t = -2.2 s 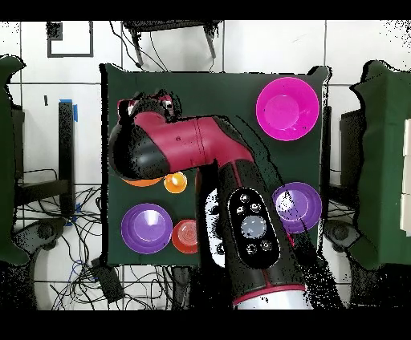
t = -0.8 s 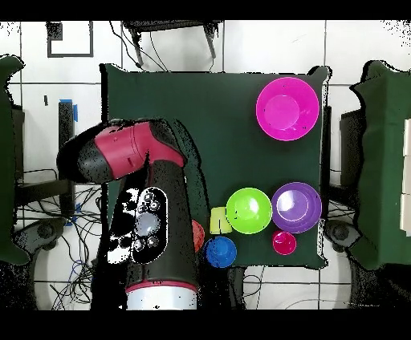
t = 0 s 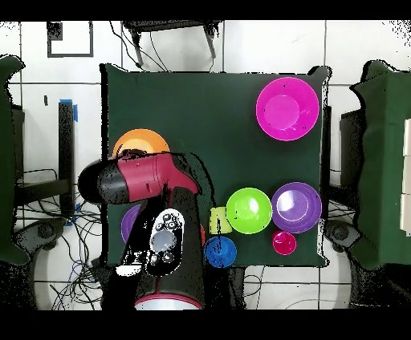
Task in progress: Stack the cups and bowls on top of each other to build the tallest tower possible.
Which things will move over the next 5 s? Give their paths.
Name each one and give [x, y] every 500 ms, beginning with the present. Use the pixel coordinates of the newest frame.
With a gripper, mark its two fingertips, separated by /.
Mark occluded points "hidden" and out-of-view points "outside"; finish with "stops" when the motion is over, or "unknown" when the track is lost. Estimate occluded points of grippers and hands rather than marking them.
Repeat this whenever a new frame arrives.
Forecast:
gripper: [148, 152]/[161, 155] [144, 165]/[157, 168] [143, 162]/[156, 165] [146, 135]/[159, 139] [148, 108]/[162, 111] [153, 85]/[167, 90] [169, 67]/[183, 73] [184, 67]/[198, 72] [204, 62]/[218, 66] [224, 47]/[238, 51] [247, 48]/[262, 51]

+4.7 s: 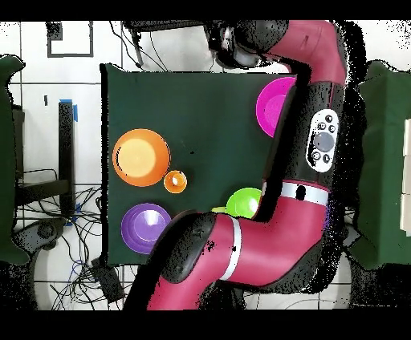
gripper: [232, 46]/[246, 50] [257, 49]/[271, 52] [267, 57]/[280, 60] [254, 79]/[267, 82] [250, 94]/[262, 95] [260, 90]/[273, 90] [257, 94]/[270, 94] [256, 98]/[269, 100] [259, 101]/[271, 103] [260, 101]/[272, 105] [255, 106]/[267, 110]

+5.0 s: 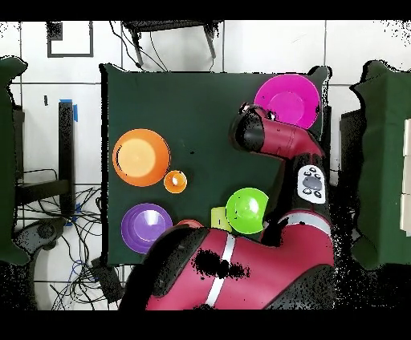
large magenta bowl: [287, 106] [279, 103] [277, 106] [279, 107] [282, 109] [284, 111] [288, 109] [291, 105] [294, 108] stops
gripper: [255, 107]/[266, 111] [253, 120]/[264, 125] [256, 123]/[267, 127] [255, 121]/[265, 126] [255, 123]/[265, 127] [252, 127]/[263, 131] [254, 123]/[265, 127] [258, 114]/[269, 118] [258, 114]/[269, 117] [262, 112]/[265, 112] [266, 105]/[267, 106]

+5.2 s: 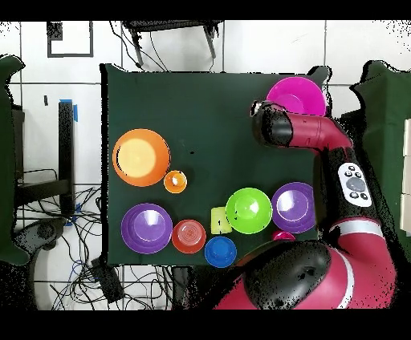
large magenta bowl: [296, 106] [295, 105] [262, 128] [215, 108] [170, 98] [134, 114] [119, 127] [106, 130] [103, 124] [109, 121] [119, 121]
gripper: [266, 104]/[267, 105] [266, 106]/[267, 106] [246, 108]/[246, 108] [208, 85]/[208, 85] [171, 80]/[171, 80] [140, 96]/[140, 96] [130, 111]/[130, 111] [121, 116]/[121, 116] [120, 110]/[120, 110] [124, 105]/[124, 105] [131, 113]/[131, 113]

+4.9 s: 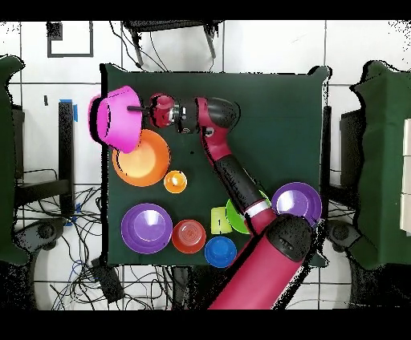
large magenta bowl: [118, 119] [125, 130] [130, 132] [129, 131] [130, 132] [131, 126] [131, 119] [132, 109] [138, 108] [146, 109] [148, 118]
orange bowl: [141, 157] [148, 162] [153, 166] stops
small orange cup: [175, 182] [177, 182] [182, 185] stops
gripper: [130, 106]/[130, 106] [135, 115]/[135, 115] [139, 110]/[139, 110] [138, 108]/[138, 108] [137, 112]/[137, 112] [140, 108]/[140, 108] [139, 101]/[139, 101] [140, 89]/[140, 89] [145, 88]/[145, 88] [153, 92]/[153, 92] [158, 101]/[158, 101]

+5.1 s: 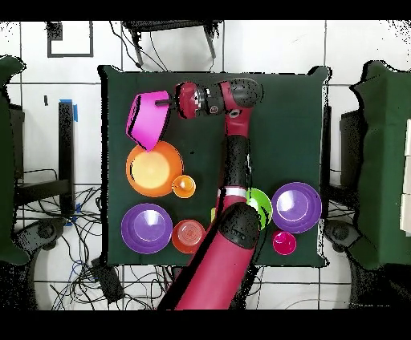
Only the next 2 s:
large magenta bowl: [148, 120] [148, 122] [152, 111] [162, 103] [170, 101]
gripper: [157, 104]/[157, 104] [156, 107]/[156, 107] [159, 85]/[159, 85] [168, 77]/[168, 77] [178, 79]/[178, 79]

